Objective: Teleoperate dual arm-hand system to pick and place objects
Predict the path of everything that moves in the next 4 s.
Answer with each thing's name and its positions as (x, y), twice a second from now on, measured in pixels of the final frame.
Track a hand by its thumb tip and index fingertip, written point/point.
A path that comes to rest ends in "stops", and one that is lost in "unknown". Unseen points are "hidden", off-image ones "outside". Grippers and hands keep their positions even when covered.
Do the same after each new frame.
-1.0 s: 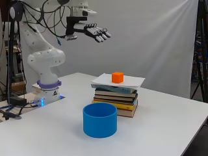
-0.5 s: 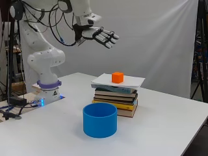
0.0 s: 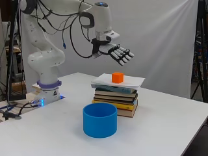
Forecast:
orange cube: (118, 78) (118, 78) (117, 74) (117, 61) (112, 65) (104, 95) (102, 112) (101, 119) (101, 119)
five-fingered robot hand: (124, 51)/(134, 56) (118, 69)/(125, 74) (119, 67)/(125, 72) (118, 58)/(122, 62) (114, 60)/(117, 65) (110, 81)/(114, 88) (119, 79)/(123, 90) (124, 67)/(130, 78) (131, 45)/(139, 52)

